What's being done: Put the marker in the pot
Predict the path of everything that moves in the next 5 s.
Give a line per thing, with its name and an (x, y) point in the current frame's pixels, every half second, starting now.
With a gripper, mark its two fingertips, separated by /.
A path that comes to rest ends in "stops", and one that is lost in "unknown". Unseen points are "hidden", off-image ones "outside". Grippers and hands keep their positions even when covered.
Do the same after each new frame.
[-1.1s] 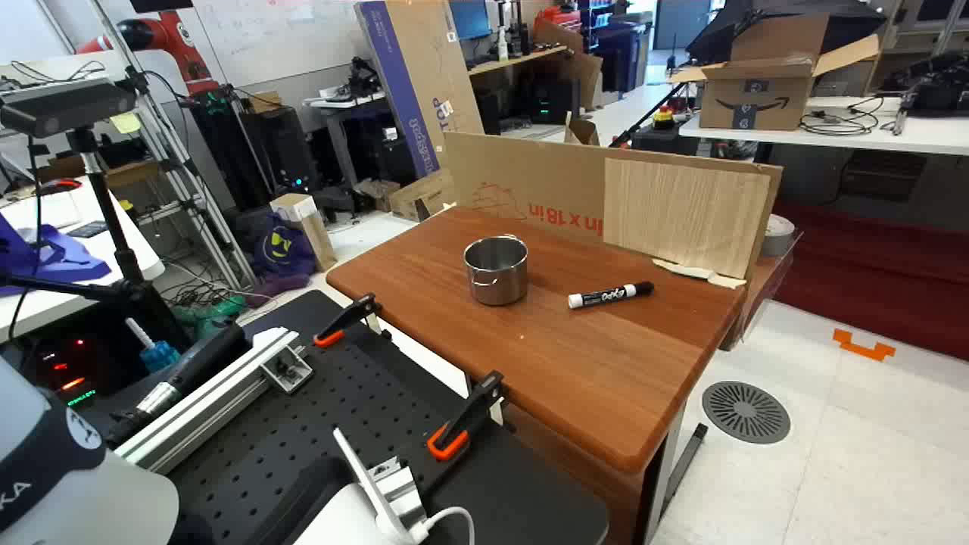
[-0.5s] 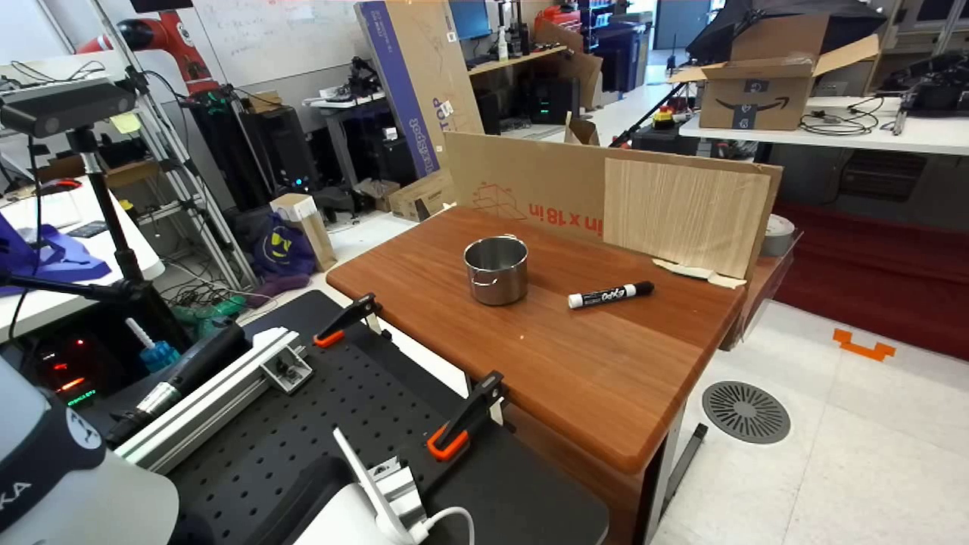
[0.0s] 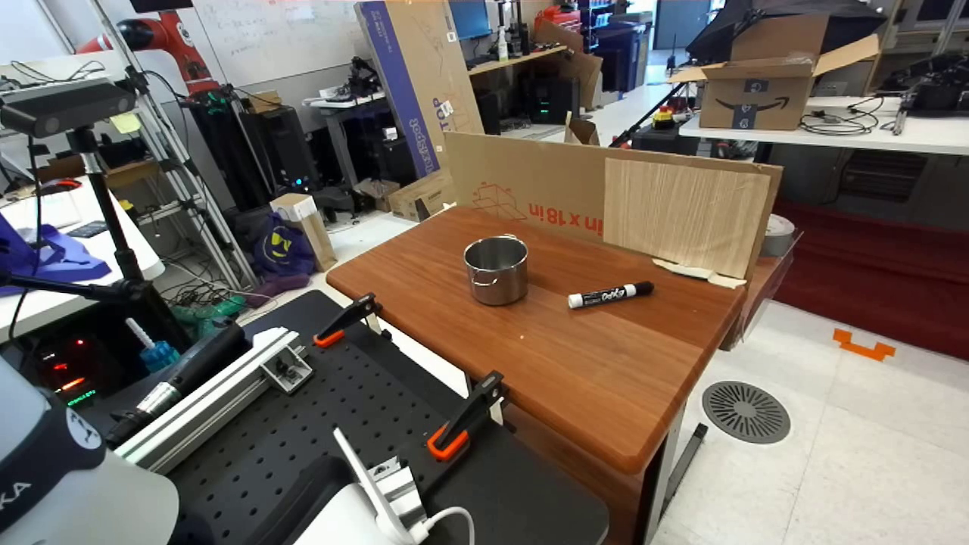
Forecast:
black and white Expo marker: (610, 295) (610, 295) (610, 295) (610, 295) (610, 295) (610, 295) (611, 295) (617, 289) (622, 284) (621, 276) (593, 257)
gripper: outside (655, 33)/(582, 25) (656, 138)/(594, 120) (659, 209)/(602, 185) (672, 249)/(617, 223) (672, 288)/(622, 260) (669, 302)/(623, 274) (663, 304)/(633, 284) (655, 294)/(646, 289) (667, 259)/(657, 254) (656, 199)/(645, 195)

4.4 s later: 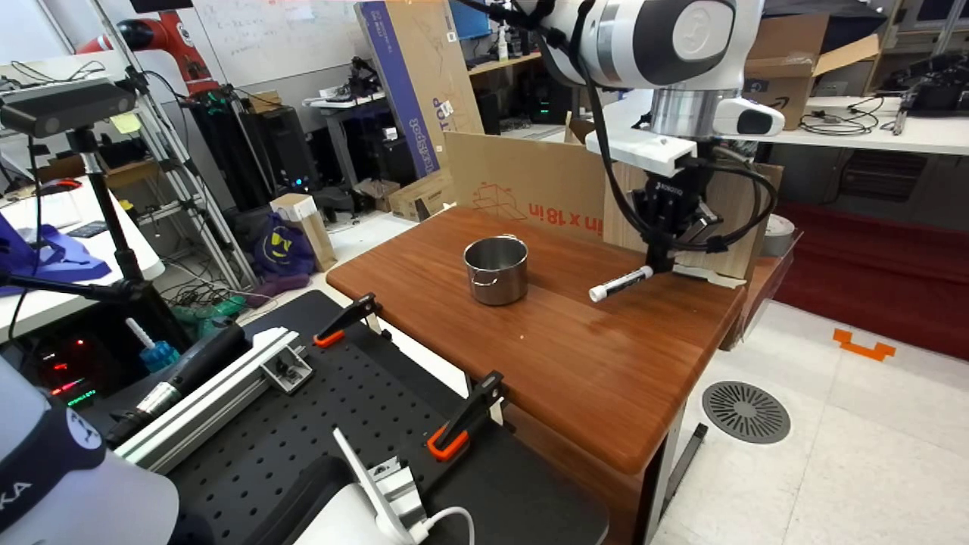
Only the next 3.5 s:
black and white Expo marker: (627, 280) (599, 260) (571, 241) (544, 223) (530, 227) (516, 231) (510, 241) (505, 252)
gripper: (665, 271)/(655, 266) (663, 206)/(653, 202) (614, 195)/(603, 191) (572, 201)/(562, 197) (551, 199)/(541, 196) (543, 208)/(533, 205) (537, 220)/(527, 217) (544, 227)/(518, 218)

